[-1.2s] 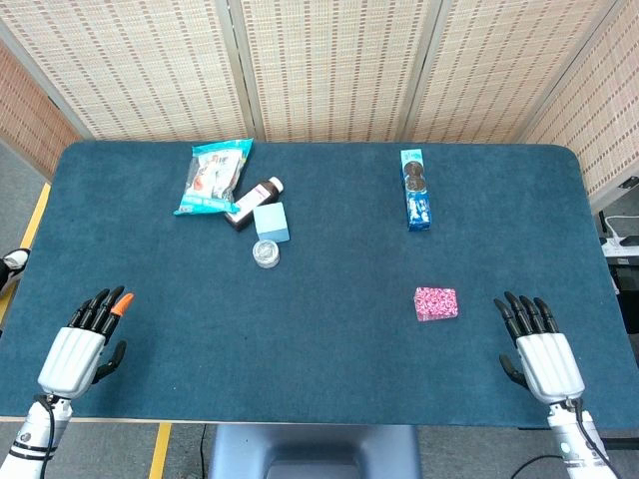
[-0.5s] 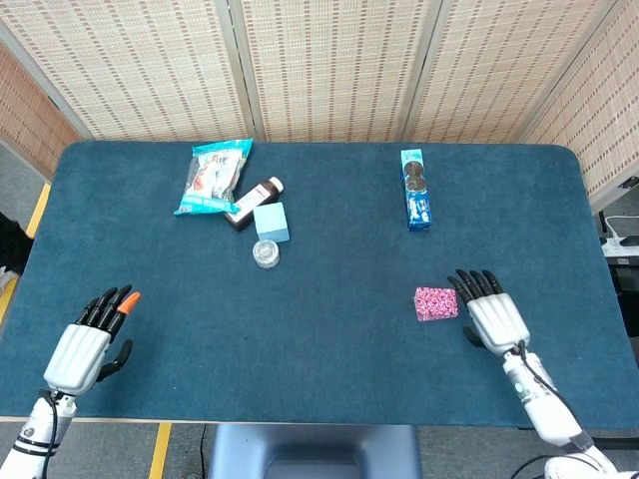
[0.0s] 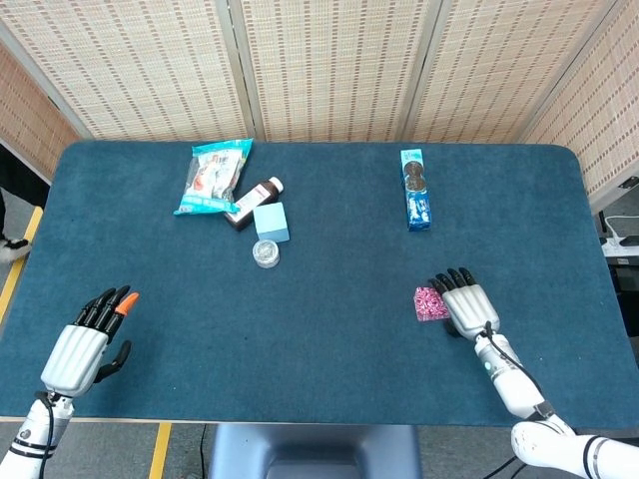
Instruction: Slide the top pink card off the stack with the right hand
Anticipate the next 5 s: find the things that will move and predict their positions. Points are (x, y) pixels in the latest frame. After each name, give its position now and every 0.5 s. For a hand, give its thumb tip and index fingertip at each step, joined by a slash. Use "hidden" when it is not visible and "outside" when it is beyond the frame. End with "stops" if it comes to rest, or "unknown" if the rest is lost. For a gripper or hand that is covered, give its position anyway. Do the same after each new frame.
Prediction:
pink patterned card: (435, 303) (435, 303) (435, 304) (435, 306) (435, 306) (435, 306) (434, 305) (434, 304) (420, 304) (382, 315) (366, 327)
right hand: (446, 323)/(430, 280) (443, 321)/(429, 283) (441, 319)/(429, 285) (439, 319)/(428, 287) (439, 319)/(428, 287) (439, 319)/(428, 287) (437, 318)/(426, 287) (436, 317)/(425, 286) (424, 318)/(411, 286) (387, 329)/(371, 299) (371, 338)/(351, 305)

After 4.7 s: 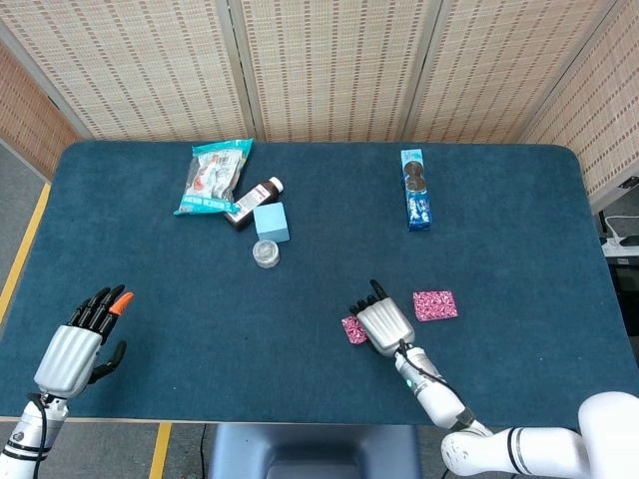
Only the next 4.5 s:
pink patterned card: (435, 305) (435, 305) (435, 305) (435, 305) (435, 305) (435, 307) (435, 308) (434, 307) (433, 304) (404, 284)
right hand: (369, 339)/(352, 310) (371, 337)/(349, 301) (422, 322)/(399, 276) (443, 322)/(424, 282) (441, 321)/(424, 289) (440, 321)/(423, 292) (439, 322)/(423, 293) (438, 322)/(422, 292) (437, 319)/(421, 288) (408, 297)/(392, 268)

